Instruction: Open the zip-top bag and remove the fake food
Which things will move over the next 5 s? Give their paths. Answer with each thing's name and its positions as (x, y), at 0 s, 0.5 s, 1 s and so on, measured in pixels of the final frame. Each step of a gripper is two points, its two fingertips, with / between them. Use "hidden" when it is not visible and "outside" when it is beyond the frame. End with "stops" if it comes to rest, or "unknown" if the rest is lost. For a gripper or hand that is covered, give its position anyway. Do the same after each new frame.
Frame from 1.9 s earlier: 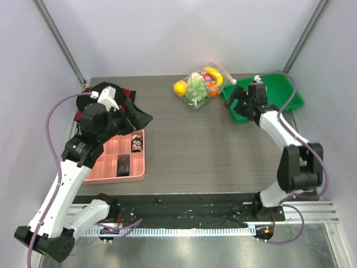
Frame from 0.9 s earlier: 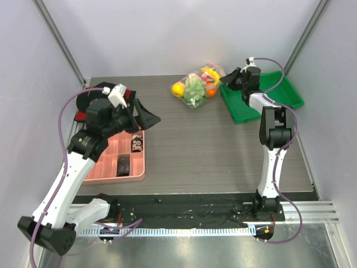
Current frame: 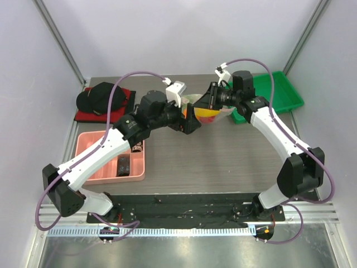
clear zip-top bag: (204, 109) (203, 116) (207, 121) (208, 126) (204, 128) (202, 130) (201, 130) stops
fake orange: (190, 113) (194, 122) (192, 124) (192, 128) (189, 130) (187, 131) (185, 131) stops
yellow fake banana: (205, 112) (209, 114) (211, 119) (211, 126) (207, 130) (206, 131) (205, 132) stops
red fake apple: (207, 117) (209, 122) (208, 127) (206, 133) (204, 137) (202, 139) (200, 140) stops
green fake lettuce: (193, 103) (188, 116) hidden hidden (184, 123) (183, 124) hidden (181, 127) stops
robot's left gripper: (185, 117)/(200, 123) (185, 106)/(201, 118) (199, 114)/(200, 114) (200, 120)/(200, 120) (197, 118)/(197, 118) (198, 120)/(198, 120) (194, 120)/(198, 121) (192, 112)/(196, 116) (194, 114)/(194, 114) stops
robot's right gripper: (195, 105)/(196, 105) (199, 107)/(200, 108) (200, 105)/(209, 111) (208, 105)/(222, 112) (208, 116)/(223, 113) (203, 123)/(211, 115) (200, 114)/(200, 113) (198, 114)/(198, 114) (196, 115)/(204, 103) (192, 110)/(197, 101) (189, 109)/(193, 102)

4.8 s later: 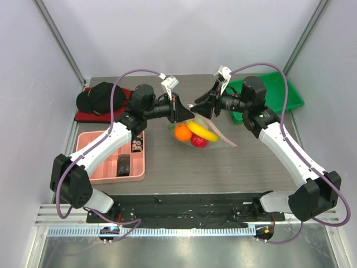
clear zip-top bag: (199, 130) (198, 130) (198, 130) (198, 132) (196, 135) (200, 130) (205, 124) (203, 126) (201, 133) (190, 140) (179, 148)
fake orange: (183, 132) (183, 132) (183, 133) (183, 134) (181, 134) (185, 133) (191, 124) (194, 122) hidden hidden (185, 140)
yellow fake banana: (202, 131) (202, 132) (202, 132) (201, 134) (200, 139) (204, 132) (210, 129) (211, 130) (201, 140) (189, 143) (176, 146)
red fake apple: (199, 140) (199, 140) (199, 140) (199, 141) (195, 145) (201, 140) (204, 137) hidden (193, 140) (181, 144) (170, 148)
green fake lettuce: (181, 126) (181, 126) (181, 127) (181, 127) (181, 124) (183, 125) (193, 114) (199, 115) (205, 128) (197, 144) (189, 159)
robot's left gripper: (194, 115)/(194, 115) (194, 115)/(194, 115) (190, 114)/(194, 117) (193, 113)/(193, 113) (182, 104)/(183, 104) (182, 110)/(187, 115) (196, 132)/(212, 146) (202, 119)/(223, 128) (196, 113)/(196, 113) (185, 118)/(186, 118) (188, 125)/(188, 125)
robot's right gripper: (191, 109)/(195, 101) (190, 106)/(190, 105) (190, 108)/(191, 108) (190, 109)/(190, 108) (195, 115)/(195, 114) (193, 108)/(194, 108) (208, 98)/(209, 98) (208, 98)/(209, 98) (207, 94)/(226, 100) (196, 123)/(207, 107) (195, 125)/(198, 112)

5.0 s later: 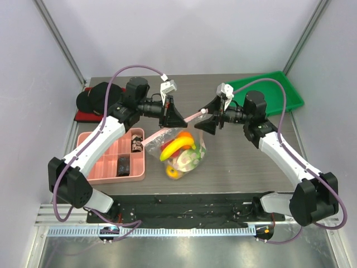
clear zip-top bag: (179, 148) (179, 149) (180, 149) (180, 149) (180, 149) (180, 149) (180, 149) (184, 144) (188, 138) (185, 139) (182, 140)
fake orange: (185, 140) (186, 139) (187, 140) (187, 140) (187, 140) (187, 140) (188, 140) (190, 136) (191, 130) (187, 130) (182, 129)
yellow fake banana: (176, 146) (177, 147) (178, 148) (178, 148) (178, 148) (178, 148) (178, 147) (181, 142) (185, 137) (183, 139) (180, 141)
red fake apple: (170, 149) (170, 147) (171, 147) (171, 147) (171, 147) (171, 147) (171, 146) (174, 142) (177, 138) (174, 140) (171, 141)
yellow fake lemon: (174, 171) (176, 170) (176, 170) (176, 170) (175, 170) (175, 170) (176, 170) (179, 166) (183, 161) (180, 161) (178, 160)
green fake lettuce: (189, 159) (190, 158) (191, 159) (191, 159) (191, 159) (191, 159) (191, 158) (194, 153) (196, 147) (194, 146) (191, 146)
robot's left gripper: (188, 125)/(188, 125) (187, 113)/(193, 124) (201, 112)/(205, 119) (202, 112)/(205, 118) (201, 109)/(202, 113) (202, 110)/(203, 114) (203, 114)/(203, 114) (185, 121)/(185, 121) (159, 138)/(160, 138) (148, 139)/(161, 147) (162, 124)/(171, 129)
robot's right gripper: (195, 125)/(199, 111) (193, 120)/(193, 120) (194, 122)/(194, 122) (194, 122)/(194, 122) (194, 123)/(194, 123) (194, 124)/(194, 124) (194, 123)/(194, 123) (201, 114)/(201, 114) (200, 106)/(200, 106) (191, 110)/(191, 110) (188, 115)/(188, 115)

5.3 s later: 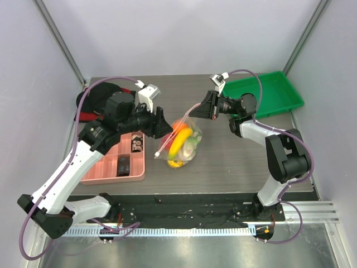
clear zip-top bag: (180, 140) (181, 140) (182, 139) (181, 139) (181, 136) (177, 132) (179, 137) (181, 141) (183, 145) (186, 150) (186, 148)
fake orange: (180, 129) (180, 128) (181, 128) (181, 128) (179, 125) (172, 124) (175, 128) (179, 130) (183, 133) hidden hidden
yellow fake banana: (179, 142) (180, 142) (181, 142) (180, 142) (180, 137) (179, 137) (186, 142) (192, 147) (197, 151) (196, 157) (194, 158)
red fake apple: (169, 142) (170, 141) (171, 140) (170, 141) (171, 137) (167, 137) (173, 140) (180, 142) (186, 144) (189, 148) (188, 150)
yellow fake lemon: (176, 160) (177, 159) (178, 158) (178, 158) (178, 157) (163, 154) (159, 152) (160, 152) (161, 152) (163, 150) hidden
green fake lettuce: (190, 145) (190, 144) (191, 144) (191, 144) (190, 142) (174, 139) (172, 140) (175, 143) (178, 145) (178, 147) (173, 142)
robot's left gripper: (165, 124)/(173, 129) (167, 124)/(177, 130) (166, 122)/(178, 129) (167, 123)/(177, 129) (174, 126)/(174, 126) (178, 111)/(178, 111) (193, 121)/(194, 121) (200, 120)/(200, 120) (207, 127)/(208, 127) (211, 138)/(212, 138) (212, 143)/(213, 143)
robot's right gripper: (188, 115)/(188, 115) (189, 113)/(189, 113) (188, 113)/(188, 113) (188, 113)/(188, 113) (185, 114)/(185, 111) (193, 101)/(209, 102) (207, 115)/(209, 116) (199, 136)/(204, 139) (196, 145)/(206, 151) (198, 151)/(207, 159) (198, 149)/(203, 158)

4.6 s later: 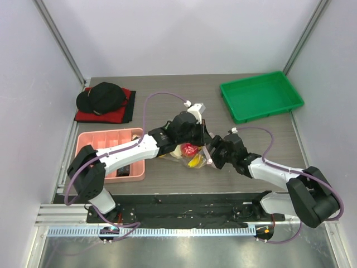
fake orange: hidden hidden hidden hidden hidden hidden hidden (192, 149) (201, 140) (205, 131) (208, 124)
yellow fake banana: (195, 158) (193, 159) (192, 158) (192, 157) (194, 157) (193, 157) (193, 158) (198, 160) (198, 155) (197, 149) (194, 147)
red fake apple: (190, 149) (188, 150) (185, 150) (184, 150) (185, 154) (185, 158) (184, 159) (187, 162) (190, 161) (193, 160) (195, 159)
yellow fake lemon: (163, 150) hidden hidden hidden hidden (156, 165) (156, 167) (161, 166) (166, 169) (173, 173) (175, 175)
green fake lettuce: (178, 147) (173, 140) (174, 143) (175, 146) (171, 147) (168, 150) (169, 152) (177, 156) stops
robot's left gripper: (212, 140)/(212, 140) (212, 143)/(213, 143) (210, 143)/(211, 143) (209, 140)/(209, 140) (214, 144)/(214, 144) (215, 150)/(215, 150) (213, 148)/(214, 148) (208, 140)/(209, 140) (192, 130)/(192, 130) (193, 131)/(194, 131) (193, 128)/(193, 128)
robot's right gripper: (198, 152)/(207, 160) (197, 150)/(202, 157) (198, 148)/(198, 148) (194, 144)/(201, 147) (189, 142)/(199, 147) (181, 144)/(189, 144) (180, 141)/(187, 141) (191, 149)/(201, 149) (200, 144)/(212, 144) (199, 138)/(212, 137) (203, 125)/(217, 127)

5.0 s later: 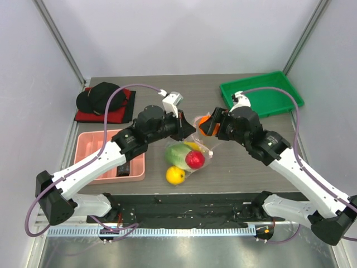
clear zip-top bag: (191, 151) (185, 147) (185, 149) (185, 149) (185, 149) (183, 151) (180, 155) (181, 155) (181, 162) (181, 165) (181, 165)
fake orange: (208, 125) (233, 98) (237, 95) (236, 98) hidden (235, 97) stops
yellow fake banana: (195, 147) (189, 144) (189, 147) (190, 147) (190, 147) (187, 148) (184, 149) (185, 152) (189, 159) (192, 163) (192, 163)
red fake apple: (195, 159) (192, 151) (190, 156) (191, 156) (191, 156) (189, 157) (185, 157) (185, 158) (188, 166) (187, 171) (187, 173)
yellow fake lemon: (175, 175) (175, 174) (170, 175) (170, 175) (170, 175) (169, 175) (165, 176) (161, 173) (157, 171) stops
green fake lettuce: (180, 156) (174, 155) (173, 156) (173, 157) (173, 157) (172, 157) (172, 158) (171, 158) (172, 161) stops
robot's left gripper: (195, 128)/(195, 128) (184, 124)/(184, 124) (182, 129)/(183, 129) (185, 129)/(185, 129) (187, 128)/(187, 128) (186, 128)/(187, 128) (190, 124)/(190, 124) (196, 128)/(196, 128) (206, 143)/(206, 143) (205, 149)/(205, 149) (205, 149)/(205, 149)
robot's right gripper: (202, 126)/(216, 129) (230, 98)/(246, 104) (233, 93)/(245, 97) (231, 95)/(247, 99) (205, 105)/(220, 106) (197, 133)/(203, 131) (187, 145)/(194, 141) (194, 152)/(207, 153) (200, 167)/(211, 172) (196, 164)/(202, 170) (195, 167)/(201, 175)

